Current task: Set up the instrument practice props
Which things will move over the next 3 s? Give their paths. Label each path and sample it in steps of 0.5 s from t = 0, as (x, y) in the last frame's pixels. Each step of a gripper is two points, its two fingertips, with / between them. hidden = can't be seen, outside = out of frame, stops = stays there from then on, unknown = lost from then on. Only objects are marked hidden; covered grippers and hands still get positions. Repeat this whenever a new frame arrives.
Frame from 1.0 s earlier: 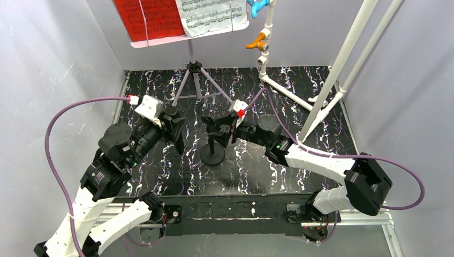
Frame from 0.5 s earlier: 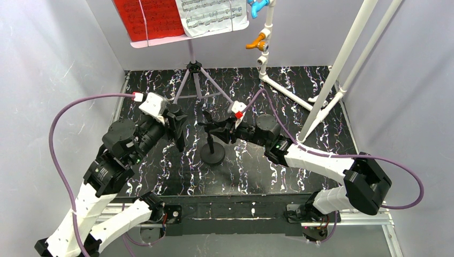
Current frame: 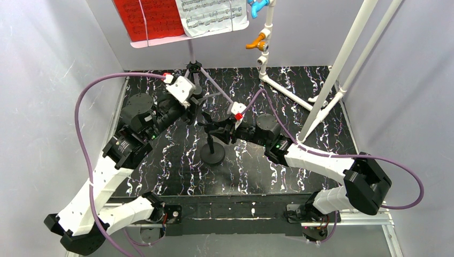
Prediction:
black microphone: (194, 106) (209, 107) (215, 110) (215, 112) (219, 112) stops
robot's left gripper: (197, 87)/(206, 96) (219, 95)/(224, 106) (225, 100)/(228, 112) (223, 100)/(227, 114) (205, 93)/(218, 122) (155, 96)/(180, 115) (140, 96)/(168, 108)
robot's right gripper: (209, 131)/(213, 124) (209, 132)/(213, 124) (209, 132)/(213, 124) (210, 141)/(220, 122) (229, 129)/(244, 112) (257, 104)/(281, 91) (279, 97)/(307, 88)

